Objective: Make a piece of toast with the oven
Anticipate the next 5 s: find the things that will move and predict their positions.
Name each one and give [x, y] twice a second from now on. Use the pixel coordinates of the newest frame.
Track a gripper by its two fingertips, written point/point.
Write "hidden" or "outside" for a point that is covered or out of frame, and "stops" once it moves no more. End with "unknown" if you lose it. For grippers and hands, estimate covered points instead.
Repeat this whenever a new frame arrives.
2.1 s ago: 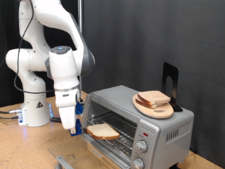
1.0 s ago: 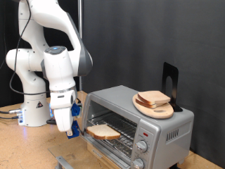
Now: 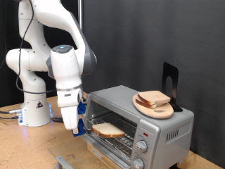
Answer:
slice of bread: [108, 130] [105, 132] [105, 132] [115, 126] [122, 123] [119, 126] [117, 128] [117, 128] [117, 127] [122, 126] [122, 126]
spatula with blue grip block: [81, 128] [75, 129] [72, 130] [83, 124] [90, 120] [87, 123] [81, 126] [74, 129] [74, 125] [79, 122] [75, 123]
gripper: [76, 132]/[77, 125] [69, 134]/[71, 127] [65, 135]/[67, 128] [76, 129]/[78, 122] [85, 123]/[86, 117] [82, 126]/[84, 120] [75, 130]/[76, 123] [67, 132]/[69, 125] [67, 129]/[69, 122] [72, 125]/[74, 118] [71, 126]/[72, 119]

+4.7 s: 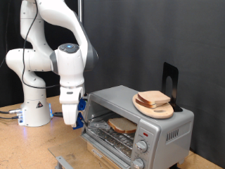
spatula with blue grip block: [81, 121] [71, 123] [63, 119] [55, 115] [55, 100] [64, 89] [85, 84] [102, 82] [115, 84] [123, 85] [126, 85]
gripper: [74, 125]/[76, 118] [65, 127]/[66, 120] [61, 127]/[63, 120] [47, 120]/[50, 112] [47, 99]/[50, 91] [57, 95]/[59, 87] [80, 89]/[80, 83] [97, 86]/[96, 80] [110, 87]/[109, 82] [119, 89]/[117, 83] [121, 91]/[118, 82]

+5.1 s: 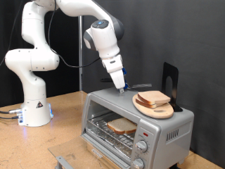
gripper: [121, 91]/[118, 82] [119, 87]/[116, 78] [112, 77]/[109, 67] [111, 74]/[107, 63] [96, 68]/[95, 56] [85, 71]/[88, 56] [80, 77]/[86, 59] [75, 74]/[79, 55] [54, 90]/[62, 70] [51, 96]/[59, 76] [35, 111]/[46, 89]

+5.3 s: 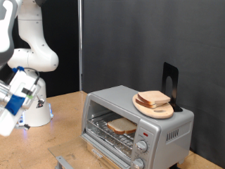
glass oven door: [85, 160] [85, 160] [85, 160] [85, 160] [85, 157] [91, 148] [97, 138] [106, 130] [109, 129] stops
gripper: [30, 126]/[42, 105] [25, 148]/[38, 127] [30, 165]/[43, 144] [47, 162]/[57, 142] [56, 147]/[63, 126] [59, 131]/[64, 110] [70, 117]/[73, 96] [82, 109]/[85, 89] [82, 106]/[86, 86] [67, 109]/[74, 89] [68, 110]/[74, 90]

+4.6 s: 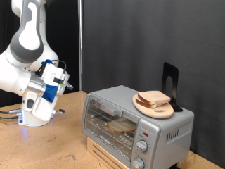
gripper: [64, 110]/[72, 91] [69, 113]/[74, 92] [71, 133]/[81, 111] [72, 134]/[82, 113] [85, 149]/[97, 128] [93, 147]/[104, 125] [113, 160]/[121, 135] [109, 163]/[115, 137] outside/[121, 160] outside/[124, 161] outside/[129, 164]

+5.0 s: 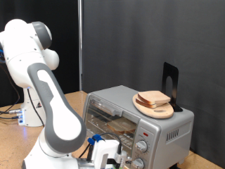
gripper: outside/[129, 164] outside/[136, 158] outside/[139, 156] outside/[139, 159] [137, 167]/[137, 164] [137, 167]/[137, 164] [137, 166]/[137, 163] [137, 166]/[136, 163] [137, 166]/[136, 163] [136, 165]/[136, 162] outside/[129, 156]

